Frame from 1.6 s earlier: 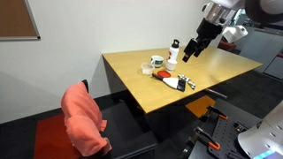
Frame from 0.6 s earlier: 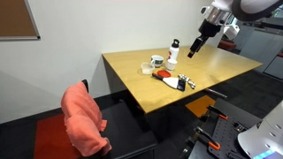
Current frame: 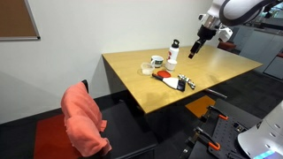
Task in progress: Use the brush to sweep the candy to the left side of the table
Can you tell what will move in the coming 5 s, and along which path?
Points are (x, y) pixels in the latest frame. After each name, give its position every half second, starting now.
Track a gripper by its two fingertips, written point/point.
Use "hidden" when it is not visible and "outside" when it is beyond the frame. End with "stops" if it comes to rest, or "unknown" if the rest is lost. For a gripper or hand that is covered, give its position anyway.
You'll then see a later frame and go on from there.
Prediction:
gripper: (195, 52)/(190, 57) (190, 52)/(185, 57) (182, 58)/(179, 63) (177, 60)/(175, 64) (174, 61)/(172, 66) (167, 66)/(165, 71) (164, 67)/(161, 72) (161, 70)/(158, 75) (160, 72)/(157, 77) (158, 74)/(156, 78) (157, 76)/(156, 78)

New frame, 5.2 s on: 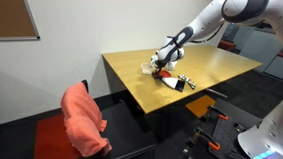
white brush with black handle and bristles: (171, 82) (168, 77) (170, 70) (178, 67) (186, 64) (194, 64) (202, 66) (210, 67) (211, 68) (208, 69) (204, 70)
gripper: (157, 75)/(156, 78) (154, 69)/(153, 72) (155, 62)/(156, 64) (162, 57)/(163, 60) (172, 53)/(173, 55) (186, 53)/(188, 56) (187, 56)/(189, 59) (201, 56)/(205, 58) (201, 59)/(205, 62) (200, 61)/(204, 63) (195, 62)/(199, 64)

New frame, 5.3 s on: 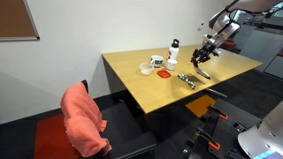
white brush with black handle and bristles: (200, 70) (193, 73) (192, 74) (184, 75) (179, 75) (176, 75) (173, 74) (183, 75) (194, 76) (197, 78) (189, 78)
red lid: (164, 74) (164, 74) (164, 74) (164, 74) (162, 74) (160, 73) (157, 73) stops
cluster of green and white candies: (186, 80) (186, 80) (186, 80) (183, 80) (179, 80) (175, 80) (171, 80) stops
green and white wrapped candy: (180, 76) (180, 76) (180, 76) (177, 75) hidden hidden hidden hidden (172, 73) stops
gripper: (191, 62)/(195, 65) (186, 65)/(189, 67) (185, 66)/(188, 68) (176, 68)/(179, 71) (168, 68)/(171, 71) (161, 66)/(164, 69) (163, 68)/(167, 70) (175, 65)/(179, 68) (186, 69)/(190, 71) (187, 69)/(190, 72) (180, 67)/(183, 70)

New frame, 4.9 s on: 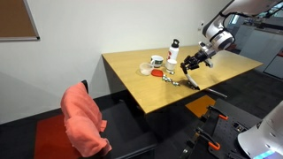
white brush with black handle and bristles: (190, 78) (182, 76) (173, 76) (164, 72) (175, 73) (190, 75) (200, 80) (197, 81) (192, 76) (187, 76) (187, 78)
gripper: (181, 68)/(184, 71) (173, 65)/(175, 68) (163, 68)/(165, 71) (155, 60)/(157, 64) (167, 62)/(170, 65) (182, 62)/(185, 65) (189, 69)/(192, 72) (188, 69)/(190, 72) (184, 63)/(186, 66) (179, 63)/(180, 66) (179, 67)/(180, 70)

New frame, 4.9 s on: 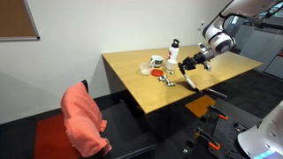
white brush with black handle and bristles: (188, 79) (183, 73) (176, 68) (182, 74) (187, 72) (193, 75) (195, 74) (197, 73) (197, 73) (193, 74) (189, 75)
gripper: (179, 68)/(180, 71) (175, 61)/(176, 64) (169, 55)/(170, 58) (175, 63)/(177, 66) (179, 59)/(180, 62) (186, 63)/(188, 66) (195, 62)/(196, 65) (194, 58)/(196, 61) (190, 59)/(191, 62) (187, 64)/(188, 66) (182, 63)/(183, 66)

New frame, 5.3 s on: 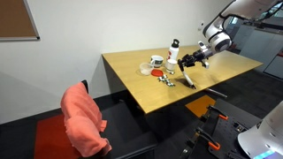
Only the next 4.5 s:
white brush with black handle and bristles: (186, 76) (180, 75) (171, 72) (163, 69) (167, 69) (180, 69) (198, 73) (203, 77) (202, 79) (201, 79)
green and white wrapped candy: (192, 86) (188, 86) (181, 86) stops
gripper: (178, 65)/(180, 67) (173, 65)/(174, 67) (164, 60)/(165, 62) (157, 57)/(158, 60) (159, 55)/(161, 58) (173, 57)/(175, 60) (190, 62)/(193, 66) (194, 70)/(196, 73) (191, 74)/(194, 77) (187, 74)/(190, 78)

